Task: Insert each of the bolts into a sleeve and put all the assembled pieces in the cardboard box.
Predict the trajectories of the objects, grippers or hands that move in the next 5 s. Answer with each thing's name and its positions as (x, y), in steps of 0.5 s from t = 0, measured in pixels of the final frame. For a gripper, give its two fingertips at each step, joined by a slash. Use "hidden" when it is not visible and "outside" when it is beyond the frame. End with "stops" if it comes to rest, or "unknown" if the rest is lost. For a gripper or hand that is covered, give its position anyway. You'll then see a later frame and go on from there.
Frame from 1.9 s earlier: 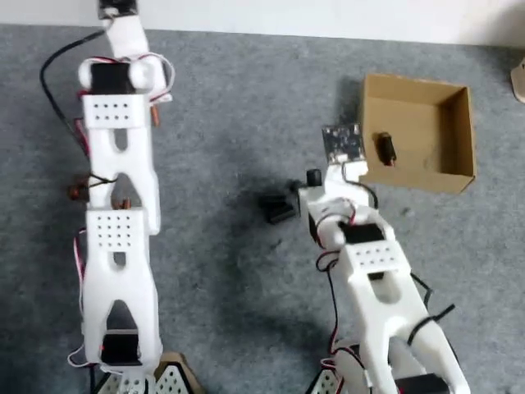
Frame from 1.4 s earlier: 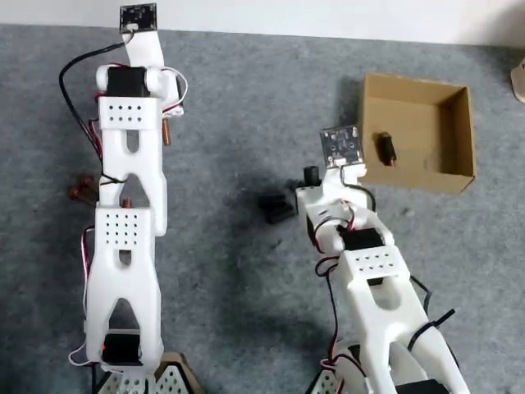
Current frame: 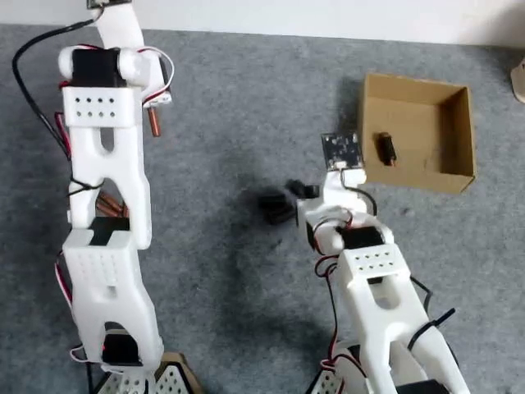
copper bolt: (149, 102) (147, 113) (146, 123) (176, 135) (211, 145) (231, 147) (247, 154) (257, 166) (260, 169) (262, 169) (263, 174)
black sleeve: (313, 197) (305, 196) (297, 195) (288, 198) (281, 201) (281, 200) (281, 201) (283, 204) stops
left gripper: (141, 93)/(156, 89) (138, 102)/(153, 98) (134, 111)/(151, 106) (164, 122)/(180, 118) (199, 132)/(215, 128) (219, 136)/(235, 129) (235, 143)/(251, 135) (246, 154)/(263, 148) (250, 156)/(266, 150) (251, 155)/(267, 150) (252, 162)/(267, 157)
right gripper: (304, 200)/(322, 196) (296, 200)/(314, 195) (287, 199)/(306, 193) (278, 202)/(297, 195) (270, 205)/(290, 196) (270, 204)/(290, 196) (270, 205)/(290, 197) (270, 207)/(290, 200) stops

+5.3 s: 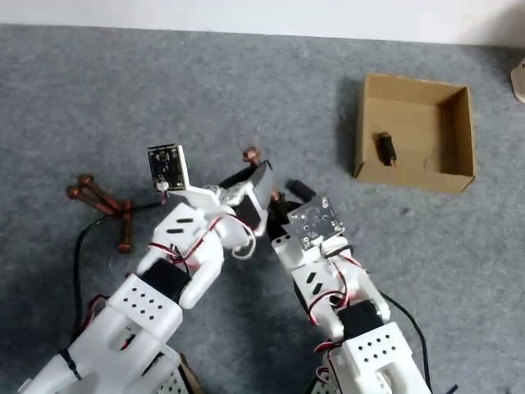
copper bolt: (263, 176) (284, 195) (291, 198) (300, 206) (314, 206) (350, 175) (386, 144) (414, 120) hidden hidden hidden
black sleeve: (283, 208) (293, 210) (294, 207) (301, 210) (314, 206) (349, 174) (385, 141) (413, 115) hidden hidden hidden
left gripper: (252, 167)/(267, 161) (272, 184)/(289, 181) (267, 181)/(297, 181) (267, 189)/(310, 192) (264, 194)/(319, 199) (257, 187)/(312, 188) (250, 180)/(305, 178) (244, 175)/(300, 169) stops
right gripper: (272, 210)/(291, 203) (282, 211)/(301, 201) (283, 209)/(304, 199) (290, 211)/(310, 202) (303, 207)/(322, 199) (339, 176)/(358, 170) (376, 145)/(394, 141) (406, 122)/(424, 120) (411, 132)/(430, 131) (416, 142)/(436, 143) (407, 146)/(433, 144)

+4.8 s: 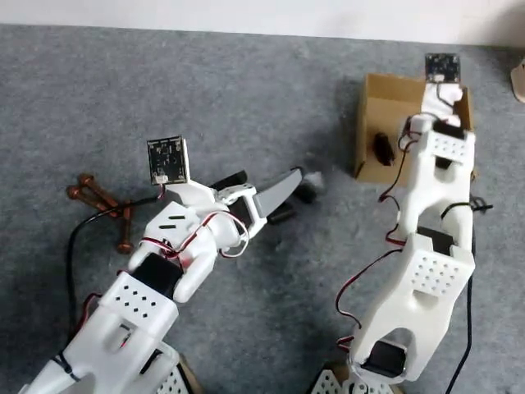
left gripper: (244, 175)/(300, 169) (244, 175)/(301, 169) (244, 175)/(301, 170) (234, 175)/(281, 173) (202, 182)/(226, 180) (166, 195)/(181, 188) (163, 196)/(178, 190) (160, 198)/(174, 192) (150, 200)/(164, 194) (113, 209)/(127, 202) (85, 197)/(98, 190)
right gripper: (418, 149)/(439, 149) (390, 142)/(425, 136) (363, 144)/(403, 130) (341, 155)/(374, 139) (325, 169)/(348, 156) (307, 187)/(326, 172) (300, 193)/(319, 176) (292, 199)/(312, 180) (287, 204)/(307, 183) (292, 204)/(309, 185) (292, 204)/(309, 185)

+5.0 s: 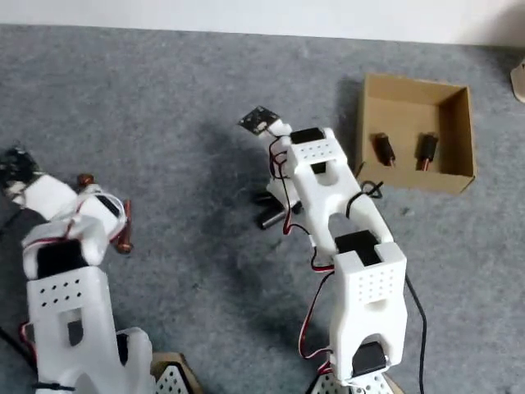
copper bolt: hidden (92, 201) (92, 201) (91, 199) (89, 194) (90, 186) (96, 170) (100, 148) (104, 126) (133, 113) (150, 119)
left gripper: (85, 197)/(98, 190) (71, 197)/(89, 185) (70, 202)/(95, 187) (75, 203)/(90, 184) (75, 196)/(85, 183) (76, 183)/(85, 173) (81, 163)/(91, 154) (86, 142)/(96, 133) (90, 120)/(101, 111) (121, 106)/(133, 98) (137, 110)/(149, 103)
right gripper: (292, 204)/(309, 185) (292, 204)/(309, 185) (294, 204)/(309, 185) (294, 204)/(309, 185) (294, 204)/(309, 185) (294, 204)/(309, 185) (296, 204)/(310, 185) (297, 201)/(312, 185) (298, 198)/(313, 185) (300, 185)/(316, 175) (303, 189)/(321, 181)

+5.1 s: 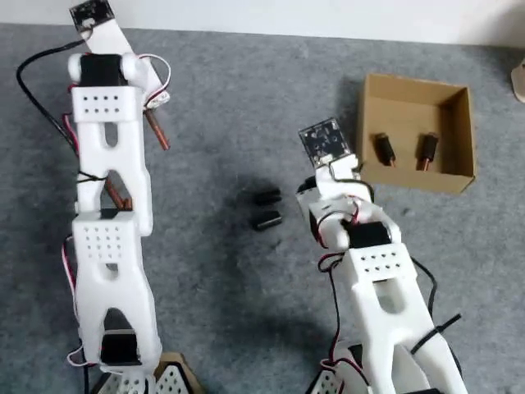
copper bolt: (152, 121) (151, 138) (155, 145) (159, 153) (201, 155) (249, 176) (256, 167) (265, 183) (270, 192) (270, 193) (274, 201)
black sleeve: (314, 189) (309, 199) (304, 207) (298, 216) (288, 227) stops
left gripper: (139, 112)/(151, 104) (137, 124)/(151, 117) (139, 128)/(153, 121) (140, 132)/(155, 125) (185, 140)/(199, 131) (235, 163)/(249, 157) (240, 151)/(257, 143) (250, 166)/(267, 158) (255, 174)/(272, 167) (255, 175)/(272, 168) (259, 186)/(276, 180)
right gripper: (304, 191)/(322, 183) (299, 201)/(317, 194) (292, 207)/(311, 200) (286, 213)/(305, 207) (276, 222)/(295, 215) (276, 224)/(295, 217) (276, 224)/(295, 217) (275, 225)/(295, 217) stops

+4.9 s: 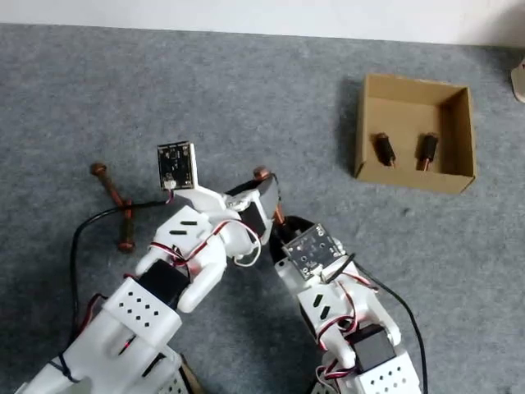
copper bolt: (272, 197) (282, 217) (284, 226) (302, 227) (322, 210) (342, 192) (363, 174) (395, 132) hidden hidden hidden
black sleeve: (286, 231) (289, 231) (288, 231) (299, 225) (320, 206) (341, 187) (362, 168) (394, 127) hidden hidden hidden
left gripper: (257, 182)/(274, 176) (267, 203)/(285, 196) (268, 212)/(285, 209) (272, 222)/(318, 227) (257, 218)/(293, 220) (243, 215)/(269, 213) (229, 211)/(244, 206) stops
right gripper: (273, 229)/(293, 220) (276, 226)/(294, 215) (277, 226)/(296, 216) (285, 219)/(307, 208) (308, 202)/(328, 193) (330, 185)/(349, 178) (352, 167)/(371, 163) (385, 129)/(404, 125) (396, 127)/(415, 124) (401, 135)/(421, 133) (404, 140)/(426, 140)

